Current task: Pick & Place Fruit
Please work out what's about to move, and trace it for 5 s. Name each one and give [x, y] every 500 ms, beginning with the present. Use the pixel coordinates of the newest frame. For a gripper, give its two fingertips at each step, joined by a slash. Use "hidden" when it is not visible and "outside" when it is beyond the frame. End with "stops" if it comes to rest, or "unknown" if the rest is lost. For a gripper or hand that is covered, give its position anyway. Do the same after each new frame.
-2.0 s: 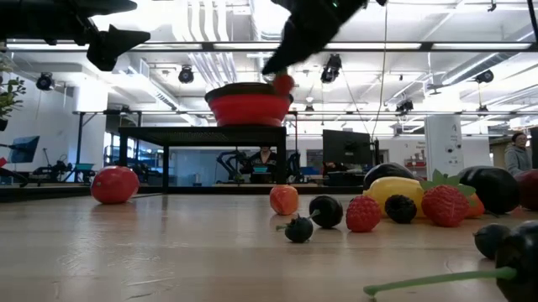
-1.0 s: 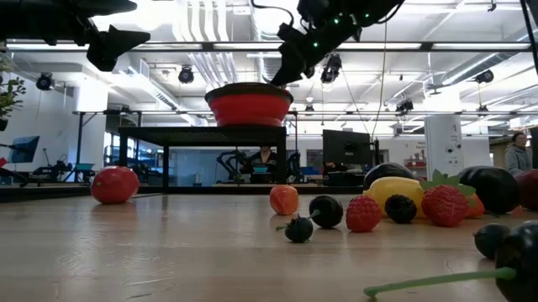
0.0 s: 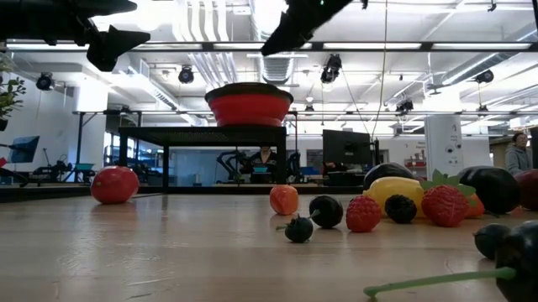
orange-red cherry: [284, 200] [284, 200] [284, 200] [284, 200] [285, 200] [286, 200] [290, 200] [293, 200] [267, 124] [254, 38] [267, 78]
robot's right gripper: [262, 51]/[263, 54] [268, 17]/[258, 24] [282, 21]/[266, 26] [289, 84]/[260, 84] [299, 162]/[262, 155] [303, 206]/[271, 197] [301, 210]/[279, 204] [300, 210]/[284, 206] [267, 123]/[257, 124] [254, 41]/[252, 43] [266, 84]/[267, 85]

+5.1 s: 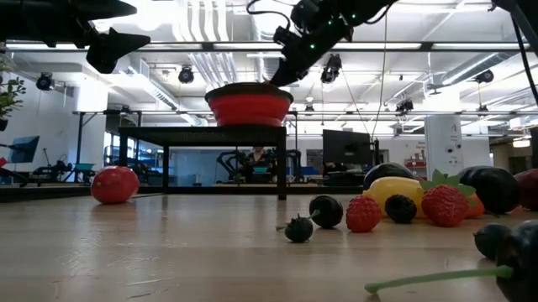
dark cherry with pale stem: [325, 211] [325, 211] [325, 211] [325, 211] [325, 211] [325, 211] [325, 211] [328, 212] [340, 212] [347, 211] [353, 207]
red raspberry: [363, 214] [363, 214] [363, 214] [363, 214] [363, 214] [363, 214] [363, 214] [364, 214] [371, 214] [377, 214] [377, 214]
robot's right gripper: [268, 89]/[269, 89] [270, 92]/[273, 93] [266, 62]/[265, 66] [265, 24]/[256, 32] outside/[259, 2] outside [315, 76]/[281, 90] [324, 216]/[291, 210] [332, 236]/[303, 226] [329, 231]/[314, 226] [321, 230]/[321, 230]

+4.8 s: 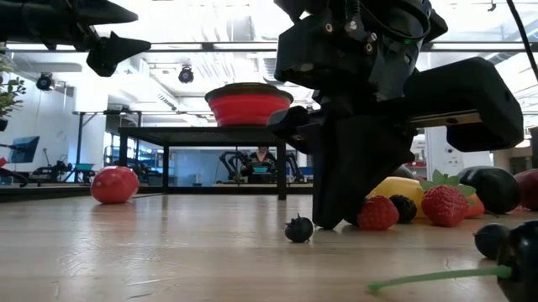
dark cherry with pale stem: [353, 211] [352, 201] [308, 95] [281, 45] hidden hidden hidden hidden hidden hidden hidden
robot's right gripper: [322, 230]/[320, 229] [318, 203]/[317, 203] [278, 85]/[278, 85] [263, 36]/[263, 36] [254, 71]/[254, 71] [260, 87]/[260, 87] [258, 84]/[263, 86] [238, 31]/[241, 39] outside outside outside/[291, 7]

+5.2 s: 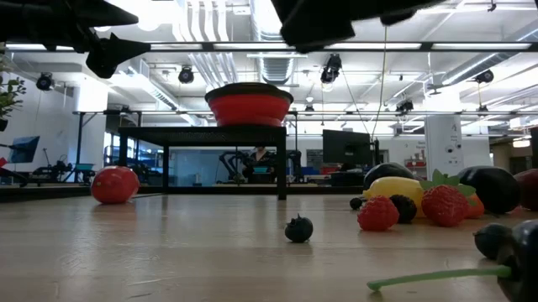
blueberry: [298, 229] [298, 229] [298, 229] [298, 229] [300, 229] [254, 114] [260, 56] hidden hidden hidden hidden
robot's right gripper: [338, 18]/[289, 41] [315, 195]/[277, 190] [307, 245]/[271, 232] [301, 245]/[283, 239] [300, 241]/[287, 237] [249, 114]/[244, 116] [253, 57]/[253, 59] [266, 82]/[268, 83] [267, 82]/[271, 85] [259, 20]/[257, 30] outside

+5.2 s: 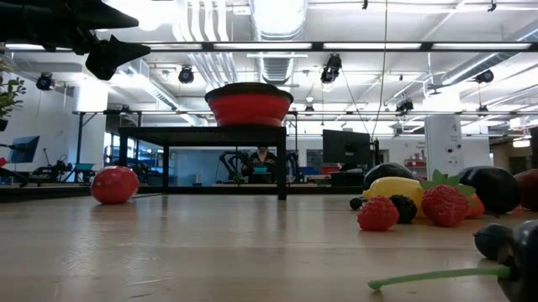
dark cherry with green stem: [519, 267] [519, 267] [519, 267] [519, 267] [519, 267] [528, 270] hidden hidden hidden [535, 275] hidden
robot's right gripper: outside outside outside/[352, 20] [370, 141]/[325, 157] [396, 155]/[355, 164] [410, 187]/[367, 189] [453, 295]/[395, 268] [413, 147]/[361, 152] outside outside/[466, 155] outside

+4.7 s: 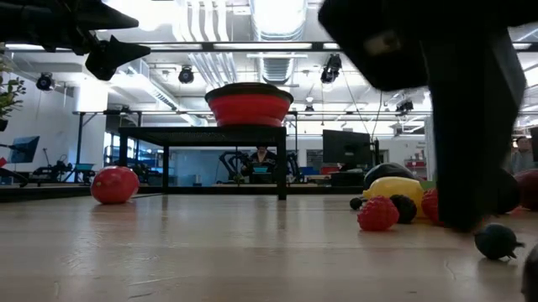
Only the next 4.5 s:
dark cherry with green stem: [535, 275] hidden hidden [313, 62] [270, 18] [267, 35] [271, 68] hidden hidden hidden
robot's right gripper: outside/[466, 231] outside outside [363, 109]/[321, 112] [246, 2]/[245, 8] [259, 41]/[262, 44] [258, 75]/[261, 78] [258, 68]/[263, 73] [258, 6]/[259, 16] outside

